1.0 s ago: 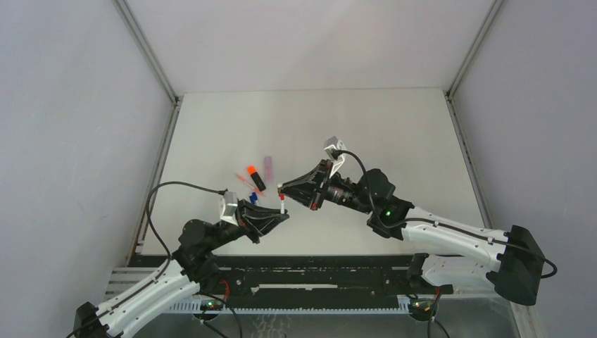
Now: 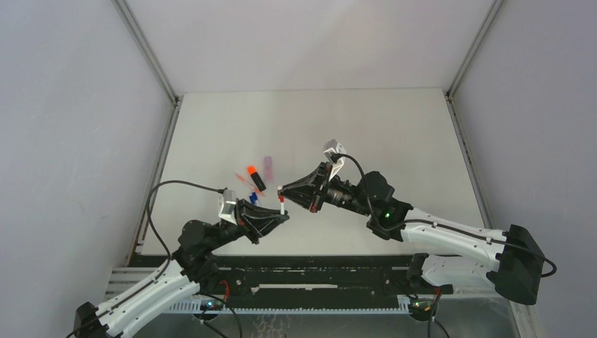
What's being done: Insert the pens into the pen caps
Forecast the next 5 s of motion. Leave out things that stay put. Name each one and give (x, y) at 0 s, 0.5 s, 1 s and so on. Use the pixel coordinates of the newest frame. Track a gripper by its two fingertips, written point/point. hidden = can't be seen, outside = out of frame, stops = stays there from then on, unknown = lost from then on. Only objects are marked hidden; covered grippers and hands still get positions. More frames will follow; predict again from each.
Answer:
white marker with red cap: (282, 204) (283, 203) (283, 202) (284, 204) (284, 210) (287, 212) (291, 205) (294, 205) (296, 208) (293, 211) (290, 217)
robot's left gripper: (288, 213)/(288, 213) (288, 214)/(288, 214) (288, 211)/(288, 211) (288, 212)/(288, 212) (289, 218)/(289, 218) (292, 220)/(292, 220) (296, 208)/(296, 208) (300, 212)/(300, 212) (301, 215)/(301, 215) (297, 216)/(297, 216) (293, 222)/(293, 222)
robot's right gripper: (279, 190)/(280, 189) (282, 192)/(282, 191) (283, 191)/(283, 190) (283, 193)/(283, 193) (276, 202)/(277, 201) (285, 204)/(286, 203) (295, 226)/(305, 212) (288, 206)/(298, 193) (286, 196)/(288, 192) (285, 198)/(286, 197) (283, 207)/(284, 206)

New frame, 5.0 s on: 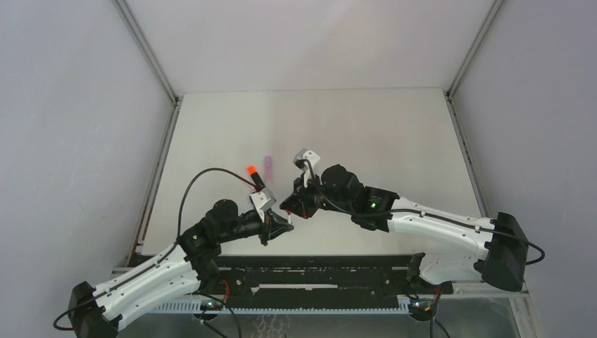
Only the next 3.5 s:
white marker with red cap: (289, 218) (286, 219) (284, 224) (286, 210) (271, 198) (251, 205) (251, 210) (251, 214)
robot's left gripper: (292, 223)/(292, 223) (290, 225)/(290, 225) (288, 230)/(288, 230) (290, 218)/(290, 218) (280, 205)/(280, 205) (254, 220)/(254, 220) (244, 217)/(260, 210) (210, 194)/(231, 182)
robot's right gripper: (283, 207)/(284, 206) (280, 209)/(281, 208) (277, 218)/(278, 217) (286, 196)/(288, 194) (299, 179)/(313, 167) (325, 187)/(341, 180) (332, 184)/(348, 179) (352, 178)/(372, 176)

